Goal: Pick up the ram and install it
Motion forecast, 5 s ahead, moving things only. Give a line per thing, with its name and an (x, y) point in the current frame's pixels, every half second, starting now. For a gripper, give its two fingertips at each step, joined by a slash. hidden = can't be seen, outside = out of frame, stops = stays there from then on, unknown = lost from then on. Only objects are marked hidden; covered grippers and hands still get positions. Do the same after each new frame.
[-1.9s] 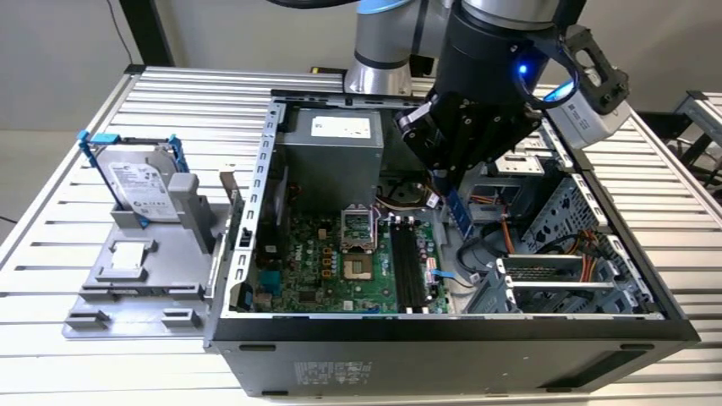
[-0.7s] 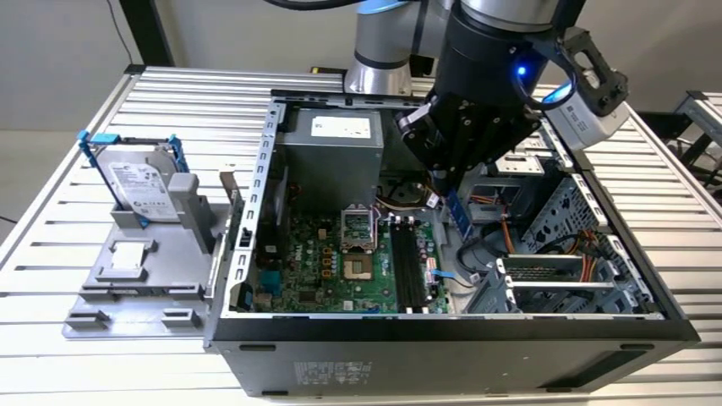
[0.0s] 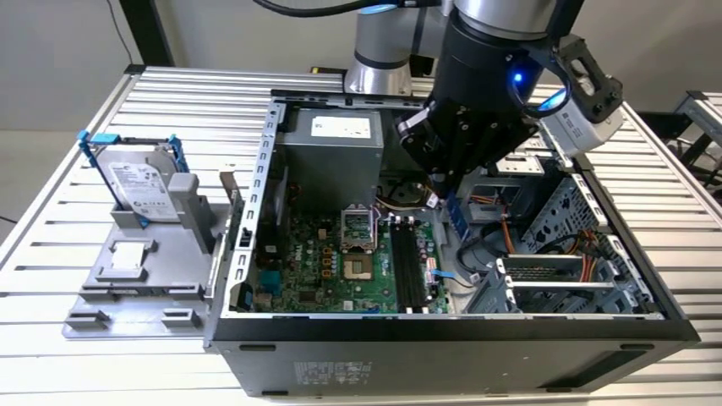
blue RAM stick: (455, 215) (453, 220) (449, 224) (446, 227) (443, 229) (440, 232) (439, 233) (439, 234) (439, 237) stops
gripper: (443, 192)/(443, 192) (441, 196)/(441, 196) (439, 201)/(439, 201) (439, 203)/(439, 203) (438, 207)/(438, 207) (437, 210)/(437, 210) (437, 210)/(437, 210) (436, 212)/(436, 212) (437, 215)/(437, 215) (439, 219)/(439, 219) (437, 223)/(437, 223)

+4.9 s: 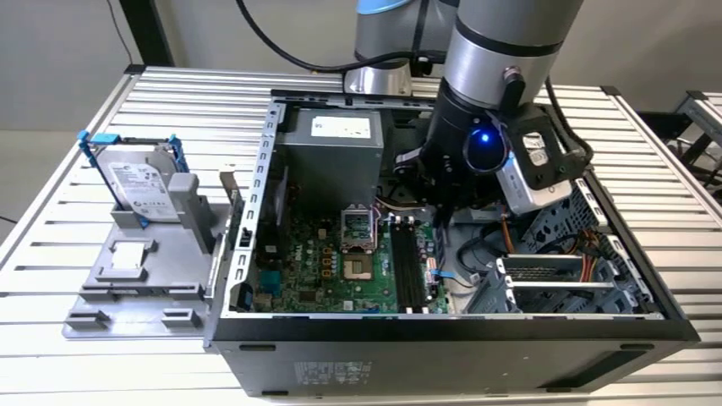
blue RAM stick: (439, 242) (438, 245) (437, 247) (437, 250) (436, 251) (435, 252) (434, 254) (433, 256) stops
gripper: (438, 222)/(438, 222) (436, 227)/(436, 227) (434, 231)/(434, 231) (434, 231)/(434, 231) (433, 232)/(433, 232) (433, 234)/(433, 234) (431, 237)/(431, 237) (430, 239)/(430, 239) (430, 240)/(430, 240) (428, 244)/(428, 244) (427, 248)/(427, 248)

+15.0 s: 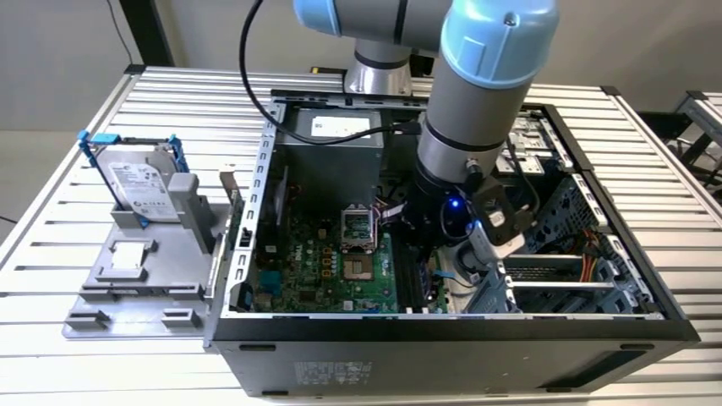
gripper: (420, 257)/(420, 257) (419, 258)/(419, 258) (419, 258)/(419, 258) (419, 259)/(419, 259) (418, 260)/(418, 260) (418, 261)/(418, 261) (449, 256)/(388, 255) (450, 254)/(388, 252) (454, 244)/(391, 243) (456, 241)/(391, 239) (422, 246)/(422, 246)

